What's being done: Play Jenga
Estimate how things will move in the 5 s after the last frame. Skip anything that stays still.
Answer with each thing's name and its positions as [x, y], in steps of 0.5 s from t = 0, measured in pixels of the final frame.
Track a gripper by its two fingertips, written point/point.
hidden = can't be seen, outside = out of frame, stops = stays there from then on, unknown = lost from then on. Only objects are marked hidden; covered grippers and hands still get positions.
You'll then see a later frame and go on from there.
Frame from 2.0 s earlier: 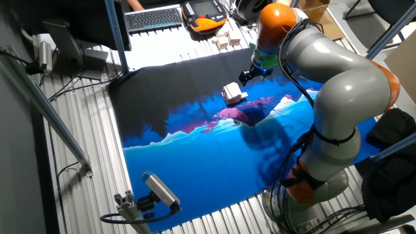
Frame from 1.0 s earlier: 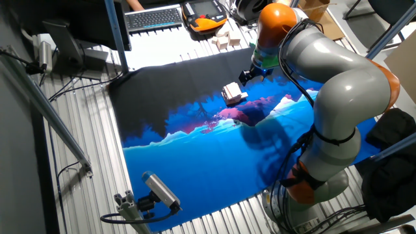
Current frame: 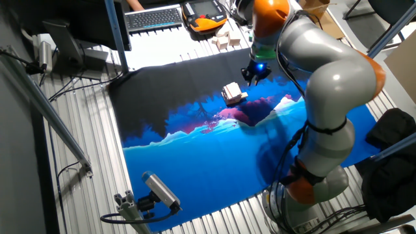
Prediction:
gripper: [249, 84]/[255, 84] [253, 84]/[253, 84] [254, 81]/[254, 81] [255, 81]/[255, 81] [255, 81]/[255, 81] [254, 81]/[254, 81] [255, 81]/[255, 81] [253, 79]/[255, 82] [252, 78]/[257, 86] [251, 83]/[255, 90] [248, 85]/[252, 93]

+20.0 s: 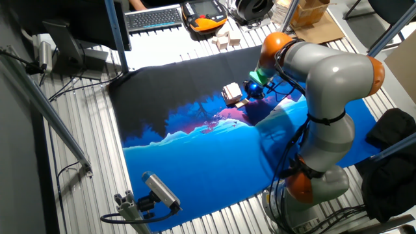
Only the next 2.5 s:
gripper: [248, 97]/[248, 97] [248, 97]/[248, 97] [248, 91]/[248, 91] [250, 85]/[250, 85] stops

